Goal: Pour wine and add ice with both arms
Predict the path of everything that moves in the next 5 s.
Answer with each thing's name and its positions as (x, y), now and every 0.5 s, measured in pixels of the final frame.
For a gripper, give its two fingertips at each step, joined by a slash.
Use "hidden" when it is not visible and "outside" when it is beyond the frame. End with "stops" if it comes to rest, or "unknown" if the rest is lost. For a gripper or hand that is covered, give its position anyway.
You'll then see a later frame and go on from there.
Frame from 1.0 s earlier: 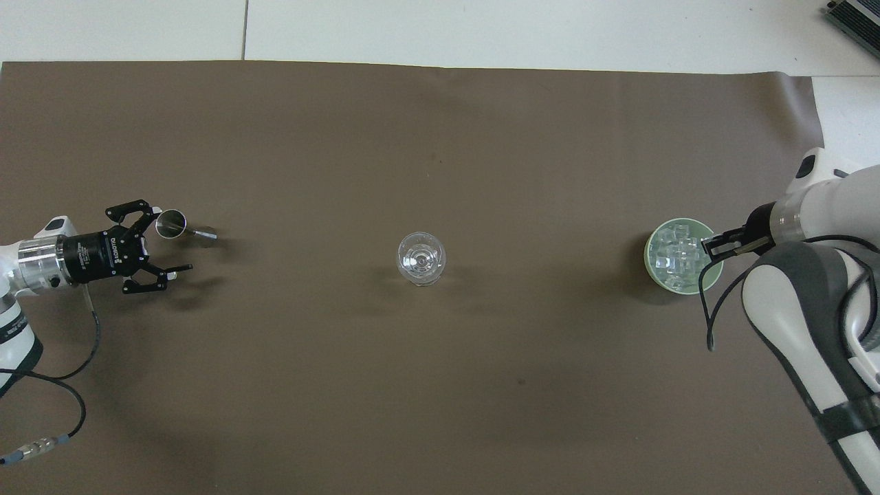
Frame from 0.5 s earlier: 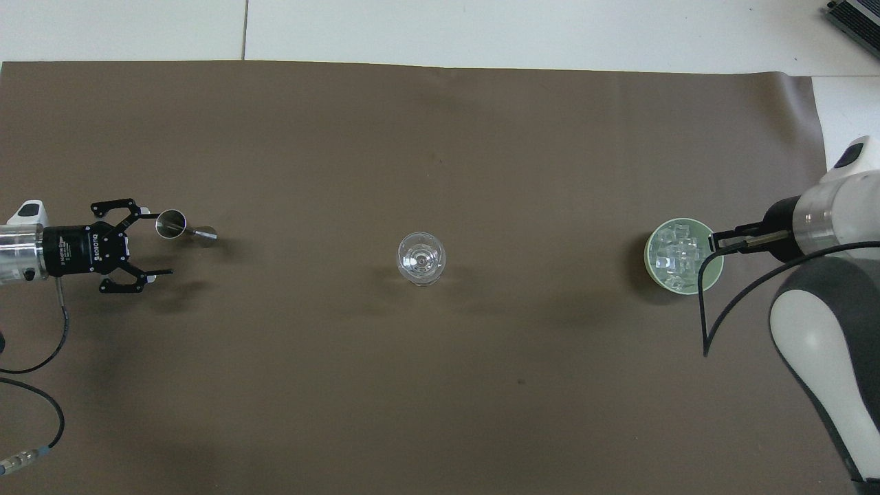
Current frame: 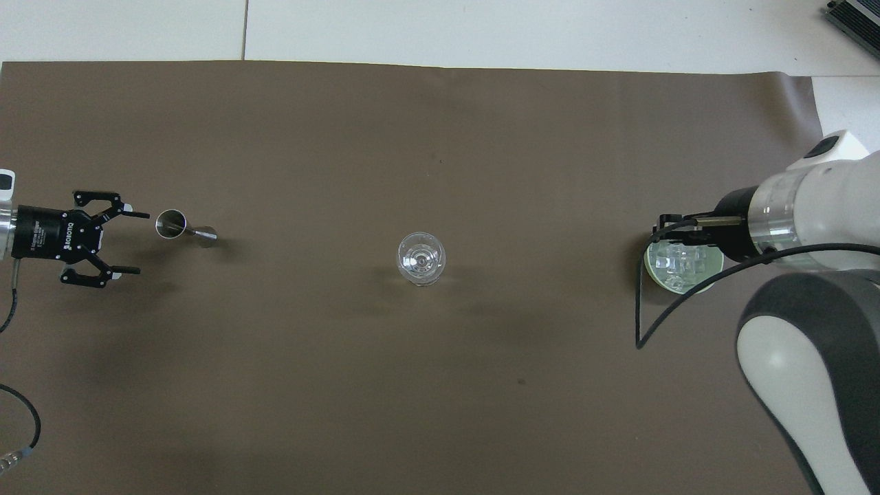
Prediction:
clear ice cube: (660, 239) hidden hidden hidden hidden hidden hidden (422, 257) stops
robot's left gripper: (147, 217)/(138, 267) (103, 200)/(82, 250) (110, 178)/(63, 218) (114, 173)/(51, 201) (66, 179)/outside (61, 186)/outside (64, 221)/outside (81, 232)/(0, 237) (85, 234)/(5, 238) stops
robot's right gripper: (669, 235)/(654, 234) (565, 228)/(550, 224) (477, 238)/(462, 233) (439, 244)/(425, 239) (427, 257)/(414, 252) (428, 257)/(414, 253) (431, 258)/(412, 252) (445, 260)/(398, 246) (487, 222)/(428, 206) (594, 207)/(535, 184) (675, 214)/(610, 194)

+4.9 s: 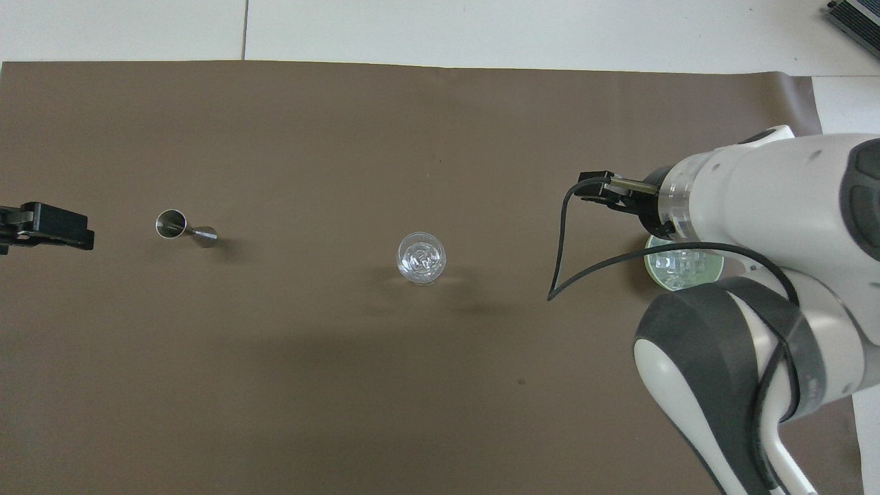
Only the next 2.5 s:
robot's right gripper: (651, 212)/(588, 192) (731, 213)/(665, 196) (823, 230)/(747, 217) (856, 242)/(778, 229) (863, 256)/(783, 242) (857, 257)/(777, 244)

